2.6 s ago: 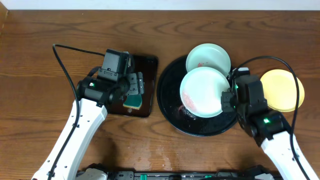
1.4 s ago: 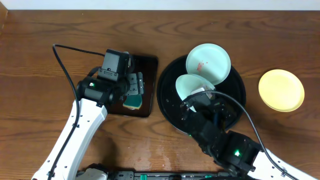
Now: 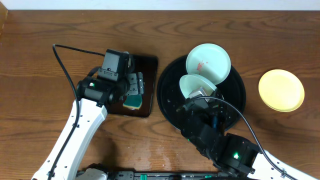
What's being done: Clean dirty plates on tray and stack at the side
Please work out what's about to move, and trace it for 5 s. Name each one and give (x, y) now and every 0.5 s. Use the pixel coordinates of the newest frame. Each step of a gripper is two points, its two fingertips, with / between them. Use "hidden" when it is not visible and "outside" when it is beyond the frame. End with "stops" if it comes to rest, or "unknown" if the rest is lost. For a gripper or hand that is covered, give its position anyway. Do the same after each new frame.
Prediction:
pale green plate: (201, 91) (201, 91) (202, 92) (204, 91) (212, 89) (232, 84) (251, 86) (270, 88) (282, 89) stops
pale green plate: (209, 64) (209, 64) (209, 64) (209, 64) (209, 64) (209, 64) (209, 64) (209, 64) (209, 64) (208, 67) (207, 87)
robot's right gripper: (217, 90)/(217, 90) (218, 90)/(218, 90) (217, 90)/(217, 90) (221, 89)/(221, 89) (228, 93)/(228, 93) (278, 93)/(278, 93) (305, 109)/(305, 109) (256, 74)/(263, 79) (227, 68)/(240, 69) (227, 69)/(230, 70) (233, 80)/(233, 80)

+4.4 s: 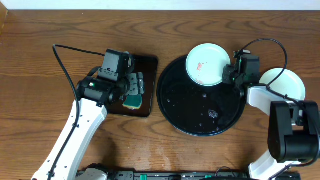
pale green plate: (209, 64) (207, 84) (204, 100) (201, 104) stops
robot's left gripper: (119, 84)/(141, 82) (119, 84)/(141, 82) (119, 84)/(141, 82) (119, 85)/(141, 83) (121, 96)/(138, 95) (133, 104)/(134, 104) (128, 90)/(140, 89) (133, 89)/(135, 89) (126, 94)/(139, 94) (134, 101)/(135, 101) (132, 96)/(134, 95)
robot's right gripper: (226, 68)/(232, 69) (233, 78)/(233, 78) (224, 104)/(224, 104) (216, 97)/(225, 97) (217, 98)/(225, 98) (217, 99)/(226, 98) (217, 99)/(226, 98) (217, 100)/(225, 99) (217, 100)/(226, 100) (216, 99)/(226, 99) (220, 97)/(226, 97)

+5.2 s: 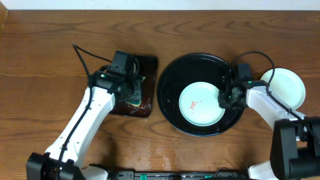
pale green plate: (202, 104) (200, 103) (198, 103) (196, 101) (193, 98) (192, 98) (192, 98) (192, 97) (196, 99) (196, 101) (195, 102)
green and yellow sponge: (135, 91) (164, 99) (192, 106) (193, 102) (187, 95) (184, 94) (182, 94) (185, 92) (197, 94) (194, 98) (177, 99)
robot's left gripper: (133, 94)/(134, 94) (162, 89)/(163, 89) (195, 110)/(196, 110) (177, 105)/(178, 105) (177, 97)/(178, 97) (200, 104)/(201, 104) (172, 96)/(173, 96) (180, 90)/(181, 90) (196, 96)/(197, 96) (197, 112)/(198, 112) (169, 101)/(171, 101)
robot's right gripper: (223, 102)/(226, 102) (221, 101)/(221, 101) (218, 102)/(218, 102) (216, 103)/(216, 103) (214, 103)/(214, 103) (216, 103)/(216, 103) (215, 103)/(215, 103) (214, 103)/(214, 103) (217, 102)/(217, 102) stops

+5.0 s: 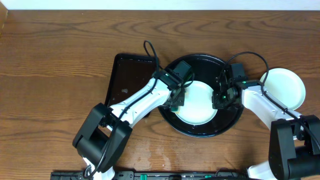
pale green plate: (195, 102) (195, 102) (197, 100) (199, 96) (201, 91) (200, 93) stops
green and yellow sponge: (177, 99) (156, 92) (144, 88) (139, 91) (134, 93) stops
robot's left gripper: (169, 101)/(171, 101) (157, 91)/(158, 91) (131, 90)/(133, 90) (125, 89)/(140, 87) (118, 88)/(139, 85) stops
robot's right gripper: (217, 103)/(217, 103) (217, 103)/(217, 103) (217, 103)/(217, 103) (217, 102)/(217, 102) (224, 86)/(224, 86) (222, 84)/(222, 84) (214, 87)/(214, 87) stops

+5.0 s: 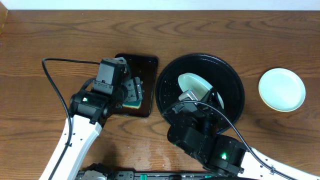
pale green plate: (201, 94) (201, 94) (200, 91) (207, 87) (219, 84) (241, 82) (290, 83) (282, 89) stops
robot's right gripper: (213, 90)/(213, 90) (213, 90)/(213, 90) (214, 89)/(214, 89) (221, 81)/(221, 81) (227, 87)/(227, 87) (275, 85)/(275, 85) (312, 104)/(312, 104) (289, 76)/(298, 85) (225, 87)/(249, 79) (221, 104)/(245, 96) (227, 107)/(254, 101)

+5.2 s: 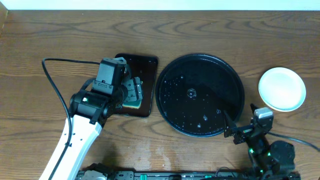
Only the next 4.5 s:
robot's left gripper: (118, 89)/(139, 85) (118, 89)/(139, 85) (118, 89)/(139, 85) (113, 90)/(135, 87) (85, 96)/(106, 90) (89, 101)/(107, 97) (90, 103)/(107, 99) stops

